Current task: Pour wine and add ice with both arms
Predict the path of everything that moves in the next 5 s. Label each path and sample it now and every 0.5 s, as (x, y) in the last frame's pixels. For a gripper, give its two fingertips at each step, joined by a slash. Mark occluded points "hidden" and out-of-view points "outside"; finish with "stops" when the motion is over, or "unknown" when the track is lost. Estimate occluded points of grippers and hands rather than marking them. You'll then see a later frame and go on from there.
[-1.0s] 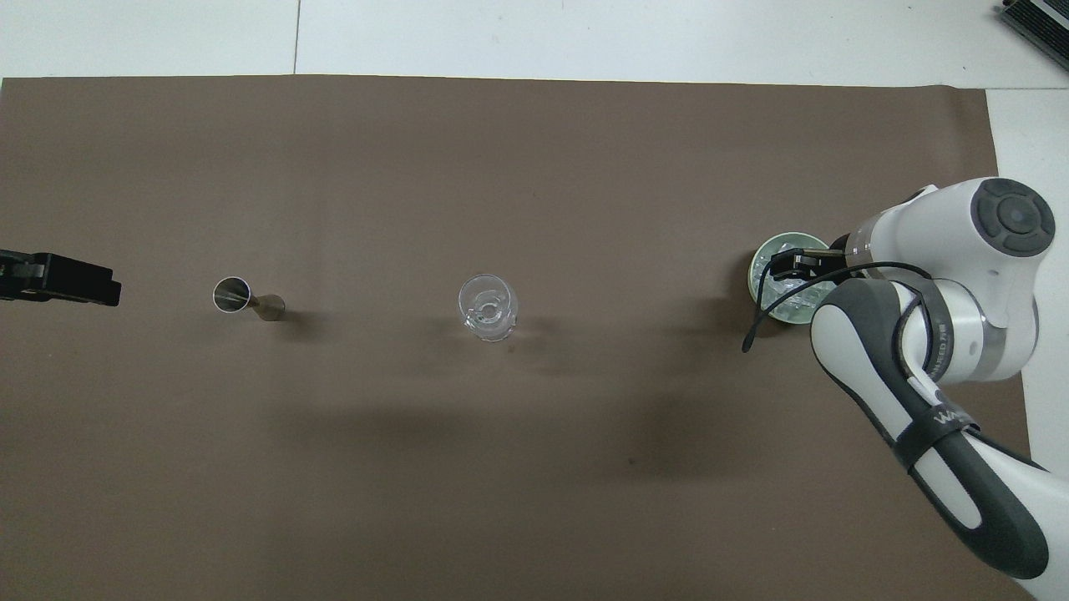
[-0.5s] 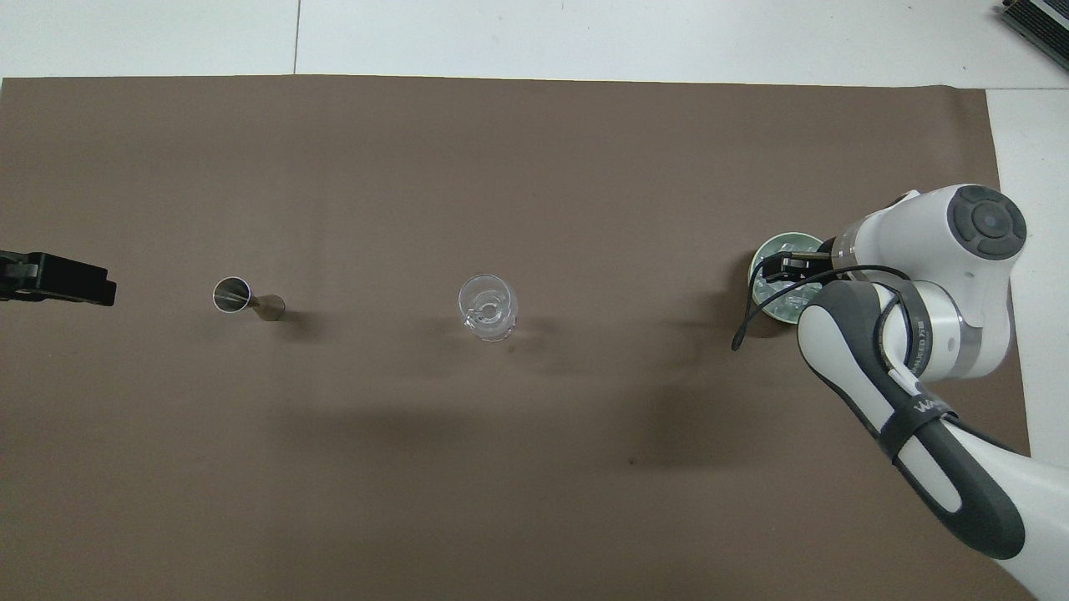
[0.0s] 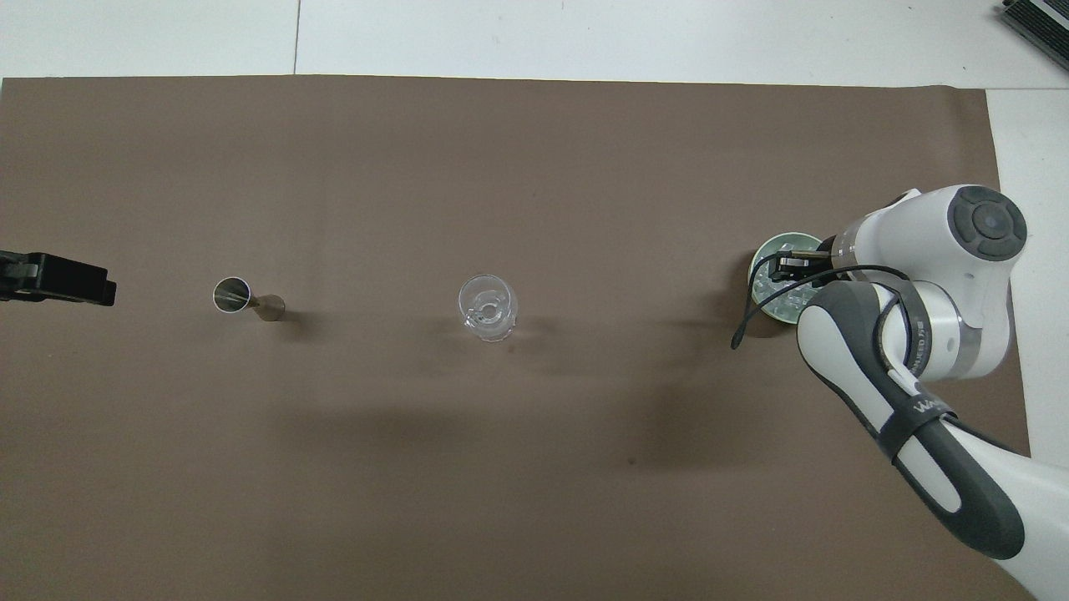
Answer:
clear ice cube: (788, 277) (789, 277) (801, 272) (854, 276) (898, 287) (915, 286) (882, 274) hidden hidden hidden hidden
robot's right gripper: (812, 277)/(774, 273) (800, 277)/(783, 275) (814, 263)/(797, 261) (859, 262)/(840, 259) (917, 280)/(893, 277) (933, 278)/(909, 275) (873, 256)/(848, 256) (739, 256)/(715, 256) (619, 269)/(595, 267) (561, 267)/(537, 265) (520, 286)/(498, 283)

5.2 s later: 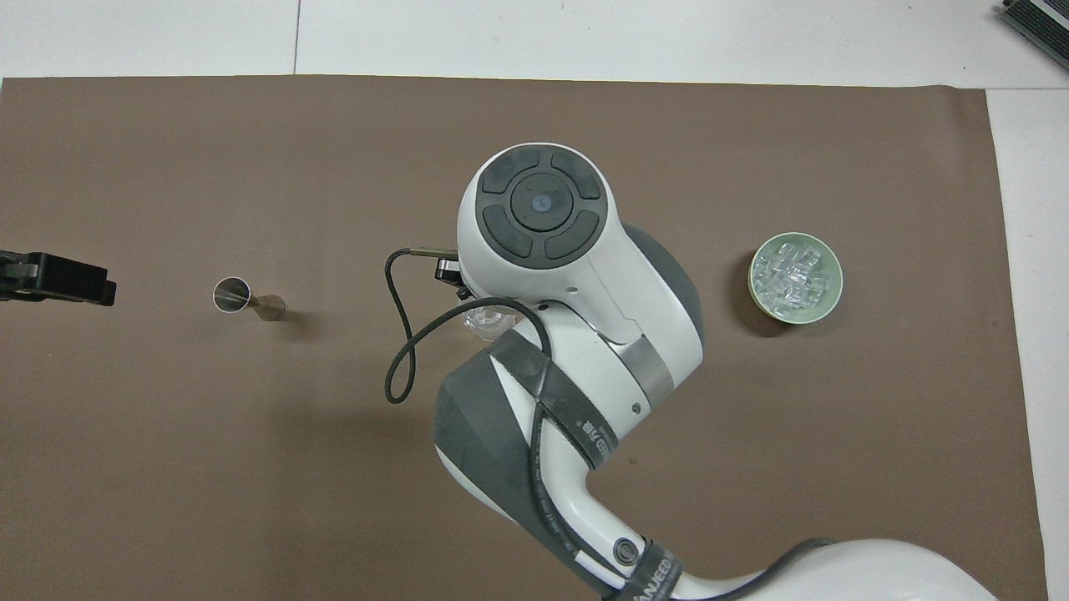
robot's right gripper: (512, 289)/(490, 285) (498, 291)/(478, 288) (498, 291)/(477, 288) (498, 292)/(474, 289) (499, 293)/(474, 290) (507, 291)/(480, 288) (580, 290)/(546, 285) (732, 302)/(648, 291) (793, 308)/(700, 297) (865, 318)/(768, 304) (961, 315)/(865, 294)

